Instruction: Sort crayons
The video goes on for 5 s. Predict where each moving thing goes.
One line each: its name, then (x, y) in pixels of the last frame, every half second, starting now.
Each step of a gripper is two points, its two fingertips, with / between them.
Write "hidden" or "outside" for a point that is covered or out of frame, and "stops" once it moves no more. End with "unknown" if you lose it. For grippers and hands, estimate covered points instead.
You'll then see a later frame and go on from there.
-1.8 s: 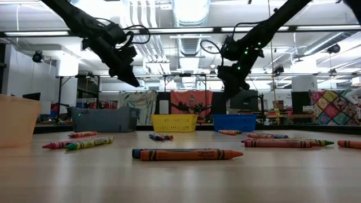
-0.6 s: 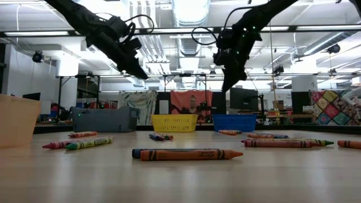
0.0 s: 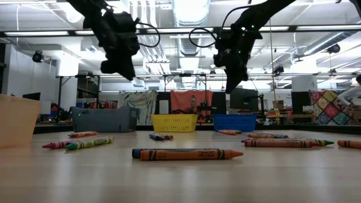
robot's left gripper: (131, 79)/(133, 77) (106, 94)/(110, 92) (95, 104)/(99, 104) (93, 120)/(98, 119) (93, 124)/(98, 124) (92, 127)/(97, 127) (92, 130)/(97, 130) (95, 131)/(99, 130) (97, 128)/(102, 128) (93, 129)/(98, 129) (94, 131)/(99, 131)

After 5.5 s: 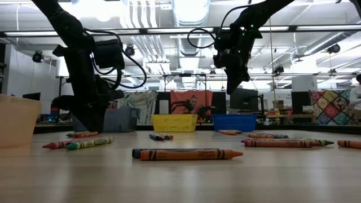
orange crayon: (86, 134) (85, 134) (85, 134) (85, 134) (87, 113) (89, 93) (90, 80) hidden hidden hidden hidden
robot's left gripper: (95, 133)/(100, 132) (94, 135)/(99, 135) (95, 135)/(99, 135) (97, 135)/(98, 135) (100, 132)/(100, 132) (105, 112)/(105, 112) (86, 64)/(86, 64) outside outside outside outside

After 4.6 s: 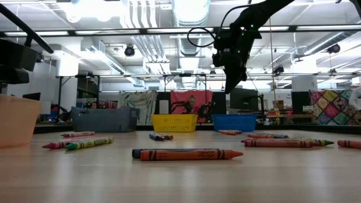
robot's left gripper: outside outside (77, 56)/(76, 55) (118, 51)/(118, 51) (138, 63)/(138, 63) (144, 64)/(144, 64) (144, 64)/(144, 64) (143, 65)/(143, 64) (144, 63)/(144, 63) stops
robot's right gripper: (228, 92)/(228, 92) (228, 92)/(228, 92) (220, 90)/(220, 90) (214, 87)/(214, 87) (233, 96)/(233, 96) (271, 116)/(271, 116) (268, 126)/(268, 126) (259, 121)/(261, 121) (261, 125)/(268, 125) (261, 131)/(269, 131) (268, 135)/(273, 134)

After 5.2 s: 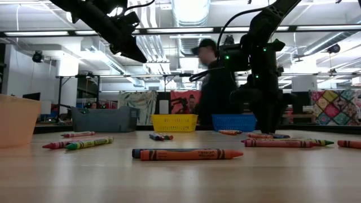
red crayon: (274, 135) (287, 136) (264, 128) (247, 120) (238, 112) (228, 104) hidden hidden hidden hidden hidden
orange crayon: (228, 133) (228, 133) (228, 133) (225, 133) (218, 133) (210, 133) stops
robot's left gripper: (145, 61)/(146, 61) (145, 61)/(146, 61) (145, 61)/(146, 61) (145, 61)/(145, 61) (141, 63)/(142, 63) (139, 64)/(140, 64) (137, 66)/(138, 66) (135, 65)/(136, 66) (135, 65)/(136, 66) (129, 74)/(130, 74) (128, 78)/(128, 77)
robot's right gripper: (269, 135)/(272, 134) (270, 134)/(270, 134) (253, 125)/(253, 125) (222, 101)/(222, 101) (216, 88)/(216, 88) (227, 94)/(227, 94) (232, 107)/(232, 107) (229, 110)/(229, 110) (225, 109)/(227, 109) (224, 100)/(227, 100) (215, 88)/(217, 88)

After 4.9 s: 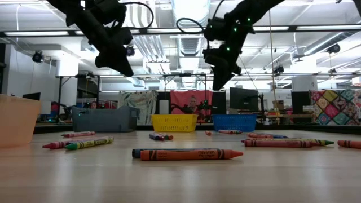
robot's left gripper: (130, 76)/(131, 75) (112, 82)/(114, 81) (124, 78)/(124, 77) (120, 91)/(121, 90) (104, 104)/(107, 100) (100, 108)/(104, 105) (96, 122)/(99, 120) (93, 129)/(96, 129) (93, 131)/(96, 130) (94, 133)/(97, 132) (92, 139)/(95, 138)
robot's right gripper: (216, 89)/(218, 89) (216, 81)/(217, 81) (217, 76)/(218, 77) (219, 77)/(220, 78) (218, 74)/(220, 76) (218, 71)/(219, 73) stops

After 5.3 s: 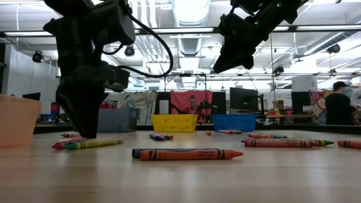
green crayon: (94, 144) (117, 146) (135, 148) (145, 149) stops
blue crayon: (90, 143) (106, 145) (114, 145) (119, 145) stops
pinkish-red crayon: (69, 143) (69, 143) (69, 143) (69, 143) (69, 143) (69, 143) (69, 143) (67, 143) (55, 140) (51, 139) (51, 139)
pinkish-red crayon: (87, 141) (94, 141) (95, 141) (95, 141) (95, 141) (95, 141) (95, 141) (92, 141) (88, 134) (113, 94) (159, 7)
robot's left gripper: (89, 141)/(92, 140) (96, 133)/(99, 133) (107, 125)/(109, 125) (115, 113)/(116, 112) (121, 118)/(122, 117) (113, 128)/(116, 129) (112, 134)/(116, 134) (110, 141)/(114, 142) (116, 139)/(116, 139) (139, 89)/(139, 89) outside
robot's right gripper: (216, 70)/(217, 72) (216, 70)/(217, 72) (216, 68)/(217, 70) (219, 65)/(219, 67) (212, 74)/(212, 75) (212, 74)/(212, 75) (212, 74)/(212, 75) (212, 74)/(212, 75) (212, 74)/(211, 75) (210, 72)/(209, 73) (188, 35)/(188, 36)

